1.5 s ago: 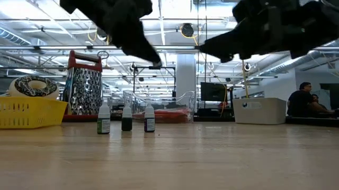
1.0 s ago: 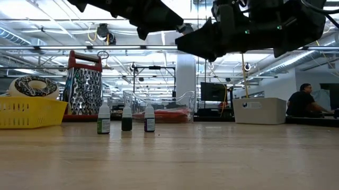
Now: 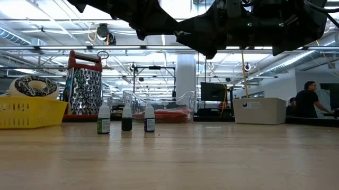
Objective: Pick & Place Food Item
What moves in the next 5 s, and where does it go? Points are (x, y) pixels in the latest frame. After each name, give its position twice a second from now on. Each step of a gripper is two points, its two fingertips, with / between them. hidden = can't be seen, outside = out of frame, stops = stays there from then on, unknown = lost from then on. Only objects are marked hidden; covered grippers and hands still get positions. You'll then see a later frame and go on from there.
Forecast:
small dropper bottle with white cap: (175, 30) (176, 31) (176, 31) (177, 32) (176, 33) (182, 34) (217, 57) (244, 74) (253, 95) hidden hidden
robot's left gripper: (179, 31)/(180, 28) (179, 31)/(180, 28) (179, 31)/(180, 28) (179, 32)/(180, 25) (174, 14)/outside (145, 13)/outside (128, 35)/(129, 23) (125, 38)/(128, 26) stops
robot's right gripper: (175, 29)/(175, 41) (174, 35)/(175, 42) (175, 38)/(175, 40) (175, 38)/(175, 40) (175, 41)/(175, 43) (177, 41)/(177, 43) (212, 59)/(213, 61) (244, 81)/(246, 81) (253, 99)/(255, 99) (252, 99)/(257, 99) (241, 83)/(246, 85)

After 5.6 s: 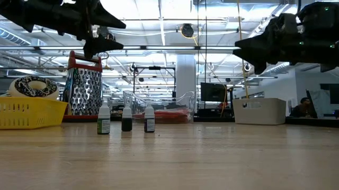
dark green dropper bottle: (127, 117) (127, 117) (127, 117) (127, 117) (127, 117) (127, 117) (138, 93) (160, 36) (166, 28) (167, 32) (167, 33)
robot's left gripper: (124, 45)/(126, 25) (123, 60)/(120, 45) (125, 97)/(121, 92) (135, 106)/(133, 106) (132, 116)/(130, 118) (131, 117)/(130, 117) (143, 97)/(143, 96) (164, 30)/(164, 26) (171, 25)/(171, 22) (170, 28)/(171, 25) (170, 28)/(171, 25)
robot's right gripper: (234, 52)/(232, 58) (235, 42)/(232, 48) (235, 42)/(232, 48) (235, 43)/(232, 49) (235, 43)/(231, 49) (235, 45)/(231, 51) (235, 45)/(231, 51) (226, 28)/(223, 35) (185, 34)/(184, 41) (164, 37)/(165, 47) (161, 39)/(162, 44)

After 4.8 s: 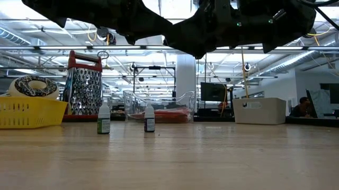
dark green dropper bottle: (167, 33) (167, 34) (167, 34) (170, 36) (186, 42) (217, 62) (243, 83) (248, 97) hidden hidden hidden
robot's left gripper: (170, 28)/(171, 25) (170, 28)/(171, 25) (170, 28)/(171, 24) (168, 18)/(171, 5) (144, 25)/(144, 15) (129, 57)/(130, 48) (129, 57)/(130, 48) (129, 57)/(131, 47) (129, 57)/(131, 47) (130, 56)/(128, 41) (126, 62)/(120, 44)
robot's right gripper: (161, 35)/(162, 44) (162, 40)/(162, 43) (162, 40)/(162, 43) (163, 44)/(163, 46) (178, 42)/(179, 44) (213, 62)/(215, 63) (241, 88)/(244, 89) (247, 95)/(251, 95) (241, 87)/(247, 89) (227, 43)/(226, 50) (226, 39)/(225, 46)

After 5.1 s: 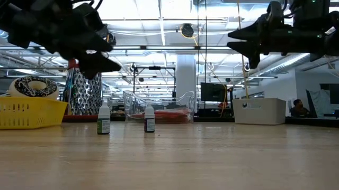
green-labelled dropper bottle: (104, 118) (104, 118) (104, 118) (109, 111) (118, 100) (127, 88) (156, 63) (164, 55) (169, 47) (171, 46) (177, 39)
robot's left gripper: (122, 65)/(114, 46) (111, 68)/(100, 53) (106, 111)/(101, 110) (111, 130)/(106, 133) (113, 130)/(109, 131) (133, 102)/(131, 101) (162, 74)/(161, 73) (170, 66)/(170, 64) (176, 58)/(176, 56) (177, 56)/(178, 53) (177, 56)/(178, 53)
robot's right gripper: (227, 37)/(225, 45) (231, 28)/(227, 36) (235, 19)/(231, 27) (237, 16)/(232, 24) (237, 17)/(232, 25) (239, 7)/(233, 16) (191, 29)/(188, 36) (165, 40)/(163, 48) (164, 38)/(163, 45) (164, 43)/(164, 45) (164, 43)/(164, 48)

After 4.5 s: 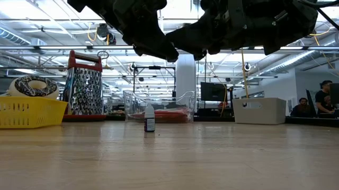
green-labelled dropper bottle: (171, 46) (177, 39) (183, 32) hidden hidden hidden hidden hidden hidden hidden hidden
robot's left gripper: (177, 56)/(178, 53) (177, 56)/(178, 53) (181, 50)/(182, 46) (199, 19)/(200, 13) outside outside outside outside outside outside outside
robot's right gripper: (164, 43)/(164, 45) (164, 43)/(164, 48) (168, 36)/(166, 39) (198, 16)/(199, 12) (203, 11)/(205, 3) (196, 7)/outside outside outside outside outside (187, 1)/(188, 2)

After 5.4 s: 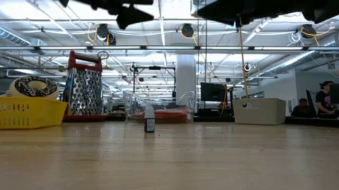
green-labelled dropper bottle: (199, 11) (242, 62) hidden hidden hidden hidden hidden hidden hidden hidden hidden
purple-labelled dropper bottle: (149, 118) (149, 118) (149, 118) (149, 118) (149, 118) (149, 118) (149, 118) (149, 118) (149, 118) (149, 118) (168, 103)
robot's left gripper: (155, 16)/(154, 2) (132, 35)/(129, 23) (132, 42)/(129, 31) (132, 42)/(128, 32) (132, 40)/(129, 31) (131, 44)/(127, 32) (126, 79)/(118, 74) (146, 106)/(144, 107) (152, 125)/(153, 128) (155, 122)/(156, 123) (165, 111)/(166, 111)
robot's right gripper: (196, 14)/(197, 15) (235, 61)/(237, 62) (252, 79)/(255, 80) (252, 80)/(257, 81) (243, 65)/(250, 69) (234, 26)/(232, 35) (237, 17)/(233, 27) (246, 6)/(238, 17) (249, 4)/(241, 15) (244, 15)/(237, 25) (232, 29)/(227, 37)

